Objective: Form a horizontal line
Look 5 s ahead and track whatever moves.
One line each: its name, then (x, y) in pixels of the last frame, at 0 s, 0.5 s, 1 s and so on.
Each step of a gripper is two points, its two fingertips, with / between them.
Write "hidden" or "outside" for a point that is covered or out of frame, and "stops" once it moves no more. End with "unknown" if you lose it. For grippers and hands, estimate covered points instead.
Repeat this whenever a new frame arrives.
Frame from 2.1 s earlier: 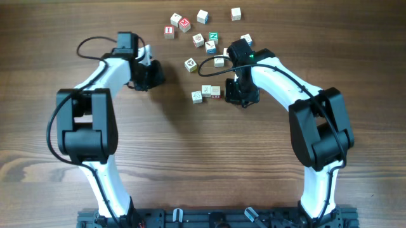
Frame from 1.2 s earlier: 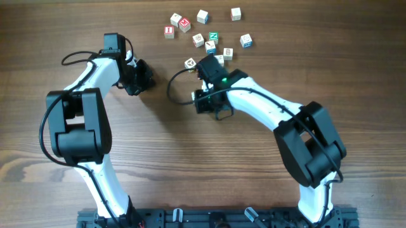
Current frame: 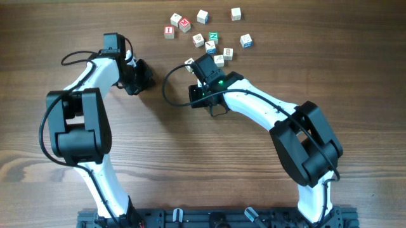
robot's right gripper: (197, 98)/(197, 98) (197, 96)/(198, 96) (192, 98)/(192, 98) (185, 84)/(186, 84) (188, 88)/(189, 88) (186, 83)/(186, 83) (203, 70)/(203, 69) (205, 74)/(206, 74) (201, 78)/(201, 78) (201, 81)/(201, 81) (201, 84)/(201, 84)

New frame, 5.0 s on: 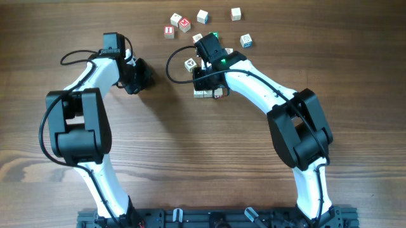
robot's right gripper: (201, 84)/(201, 84) (201, 81)/(201, 81) (208, 82)/(208, 82) (208, 82)/(209, 82) (209, 83)/(209, 83) (209, 82)/(209, 82) (222, 79)/(222, 79) (230, 95)/(230, 95) (223, 102)/(223, 102) (227, 97)/(227, 98) (227, 92)/(228, 92)

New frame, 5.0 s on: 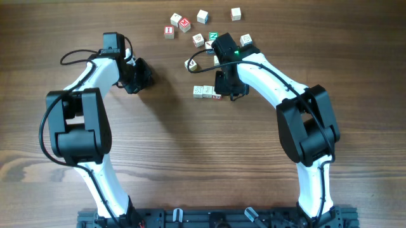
robot's right gripper: (227, 92)/(228, 92) (226, 90)/(227, 90) (225, 88)/(225, 88) (223, 88)/(223, 88) (228, 96)/(229, 96) (222, 108)/(222, 108) (219, 102)/(219, 102) (219, 100)/(219, 101) (220, 103)/(220, 103) (209, 106)/(209, 106) (206, 101)/(206, 101)

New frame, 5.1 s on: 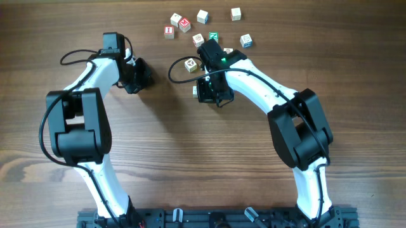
robot's right gripper: (205, 101)/(205, 101) (200, 101)/(200, 101) (200, 100)/(200, 100) (200, 99)/(200, 99) (200, 98)/(200, 98) (205, 106)/(206, 106) (219, 104)/(219, 104) (224, 99)/(224, 99) (222, 100)/(222, 100) (220, 100)/(220, 100) (218, 100)/(218, 100)

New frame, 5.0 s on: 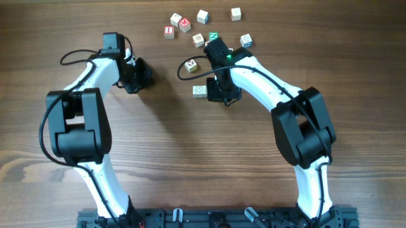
robot's right gripper: (218, 100)/(218, 100) (216, 100)/(216, 100) (233, 108)/(233, 108) (231, 71)/(231, 71) (227, 79)/(227, 79) (227, 84)/(227, 84) (225, 89)/(225, 89) (223, 90)/(223, 90) (222, 91)/(222, 91) (223, 79)/(223, 79) (218, 80)/(218, 80)

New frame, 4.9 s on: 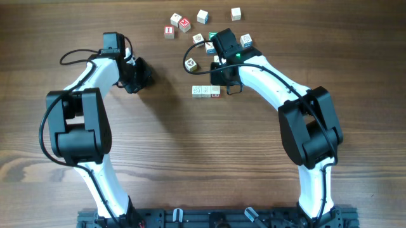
robot's left gripper: (152, 82)/(152, 82) (152, 82)/(152, 82) (152, 82)/(152, 82) (152, 82)/(152, 82) (152, 82)/(152, 82) (152, 82)/(152, 82) (152, 82)/(152, 82) (152, 82)/(152, 82) (165, 76)/(166, 76) (175, 78)/(175, 78) (174, 78)/(174, 78)
robot's right gripper: (219, 79)/(219, 79) (218, 82)/(218, 82) (216, 82)/(217, 82) (216, 83)/(216, 83) (216, 83)/(216, 83) (216, 83)/(216, 83) (215, 81)/(216, 81) (213, 75)/(213, 75) (241, 77)/(242, 77) (236, 85)/(236, 85) (226, 86)/(226, 86)

